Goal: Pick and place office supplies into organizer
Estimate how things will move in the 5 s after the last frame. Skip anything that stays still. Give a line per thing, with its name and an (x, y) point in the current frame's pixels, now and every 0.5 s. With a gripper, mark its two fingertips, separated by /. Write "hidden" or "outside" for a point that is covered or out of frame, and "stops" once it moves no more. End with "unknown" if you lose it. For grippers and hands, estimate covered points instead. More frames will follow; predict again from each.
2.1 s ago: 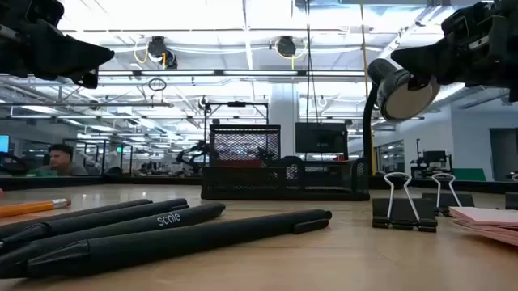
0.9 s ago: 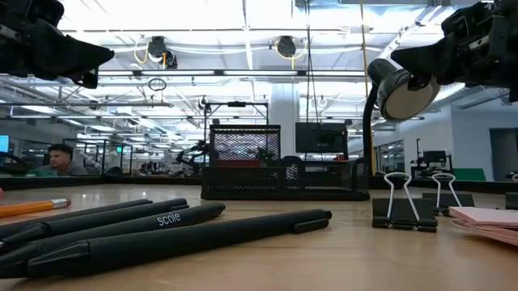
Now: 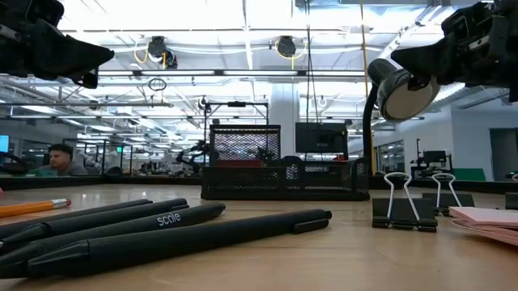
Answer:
robot's left gripper: (107, 42)/(105, 40) (107, 42)/(105, 40) (107, 42)/(105, 40) (107, 42)/(105, 40) (107, 41)/(105, 40) (109, 29)/(107, 27) (125, 27)/(124, 24) (73, 34)/(73, 33) outside outside outside/(15, 138)

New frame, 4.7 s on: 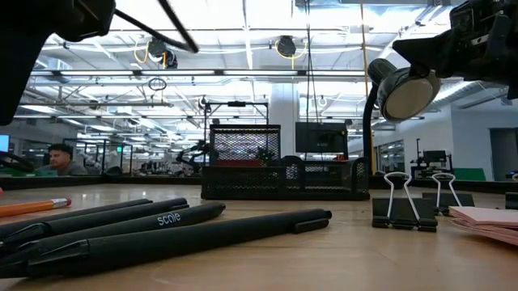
orange pencil: (24, 209) (24, 209) (24, 209) (24, 209) (31, 209) (42, 211) (114, 110) (197, 28) (249, 15) (263, 53) (251, 91)
robot's left gripper: outside outside/(21, 159) outside/(34, 205) outside/(26, 238) outside/(16, 243) (68, 227)/(70, 227) (165, 106)/(166, 105) outside outside (277, 5)/(277, 4) (263, 54)/(263, 54)

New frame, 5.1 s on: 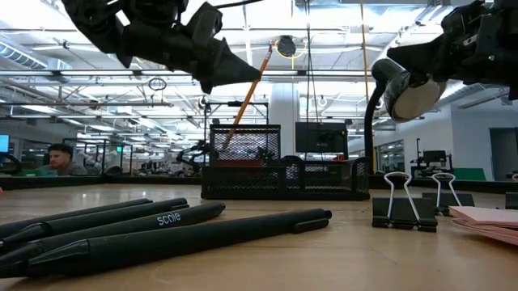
orange pencil: (248, 98) (260, 128) (252, 144) (249, 148) stops
orange pencil: hidden hidden hidden hidden hidden hidden hidden hidden (34, 217) (43, 216) (53, 213)
robot's left gripper: (260, 60)/(260, 60) (275, 87)/(276, 87) (273, 112)/(273, 111) (272, 105)/(276, 101) (215, 47)/(221, 41) (168, 85)/(182, 68) (44, 123)/(64, 65) (6, 97)/outside outside outside (51, 149)/(76, 133)

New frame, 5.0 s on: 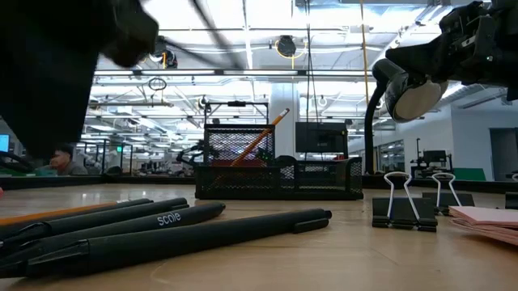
orange pencil: (53, 213) (53, 213) (53, 213) (51, 213) (46, 213) (65, 195) (146, 112) (206, 74) (252, 65) (273, 71) (257, 97)
robot's left gripper: (51, 149)/(76, 133) (85, 156)/(109, 146) (74, 212)/(98, 209) (4, 254)/(24, 263) (17, 260)/(38, 264) (54, 257)/(55, 258) (187, 109)/(188, 109) outside outside (278, 47)/(278, 46) (262, 72)/(262, 71)

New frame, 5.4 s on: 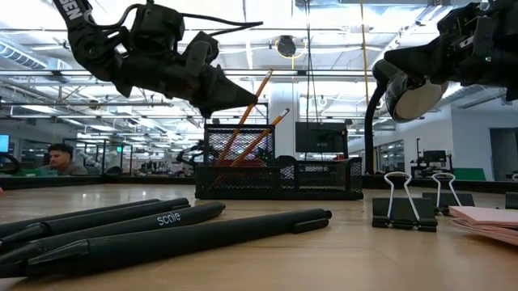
orange pencil: (244, 119) (246, 141) (249, 144) stops
black pen: (95, 221) (95, 221) (95, 221) (95, 221) (95, 221) (95, 221) (95, 221) (91, 220) (75, 219) (58, 217) (51, 215)
black pen: (75, 215) (75, 215) (75, 215) (75, 215) (75, 215) (75, 215) (75, 215) (73, 215) (63, 213) (50, 211) (45, 210)
robot's left gripper: (257, 85)/(258, 85) (267, 112)/(267, 111) (265, 114)/(268, 109) (261, 75)/(267, 68) (237, 75)/(249, 62) (210, 143)/(233, 134) (158, 156)/(176, 154) (165, 190)/(182, 191) (123, 223)/(134, 235) (86, 228)/(85, 246) (183, 146)/(196, 142)

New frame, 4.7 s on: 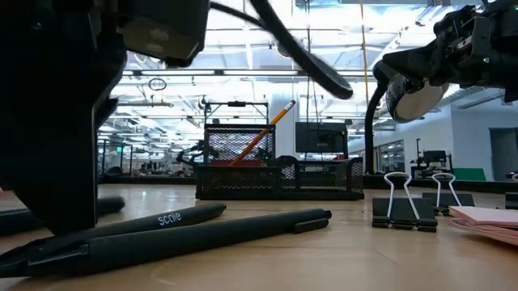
black pen with white logo: (117, 230) (127, 234) (136, 237) (146, 241) (120, 238) (99, 226) (138, 213) (213, 137) (255, 28) (274, 38) (260, 88)
black pen: (166, 242) (172, 245) (177, 247) (183, 250) stops
black pen: (50, 215) (52, 216) (55, 216) (57, 217) (57, 217) (57, 216) (59, 211) stops
black pen: (44, 210) (46, 210) (48, 209) (50, 209) (50, 209) (50, 209) (55, 205) stops
robot's left gripper: (109, 217)/(109, 231) (200, 149)/(220, 145) (220, 185)/(242, 186) (246, 191)/(275, 188) (201, 223)/(214, 234) (160, 228)/(154, 243) (185, 237)/(185, 240) (264, 113)/(265, 113) outside (289, 14)/(290, 13) (269, 65)/(269, 64)

